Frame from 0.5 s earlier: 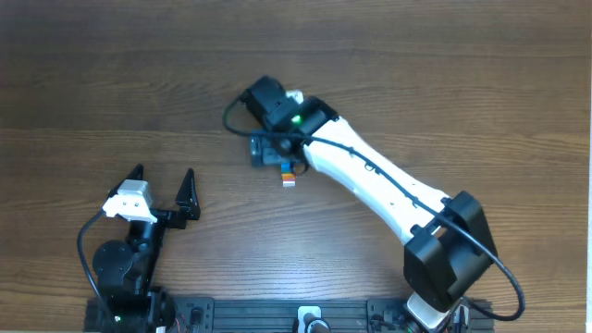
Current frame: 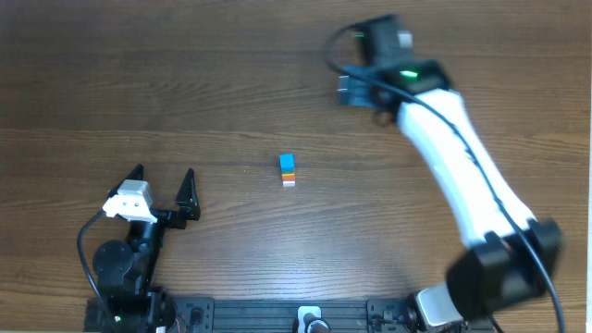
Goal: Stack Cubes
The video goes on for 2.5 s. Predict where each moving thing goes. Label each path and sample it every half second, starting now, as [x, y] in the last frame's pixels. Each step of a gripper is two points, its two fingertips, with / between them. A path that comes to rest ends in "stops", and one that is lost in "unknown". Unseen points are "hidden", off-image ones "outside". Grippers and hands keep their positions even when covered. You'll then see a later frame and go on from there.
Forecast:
robot's right gripper: [370, 85]/[418, 92] [399, 143]/[448, 149] [394, 171]/[442, 170] [386, 177]/[435, 170] stops

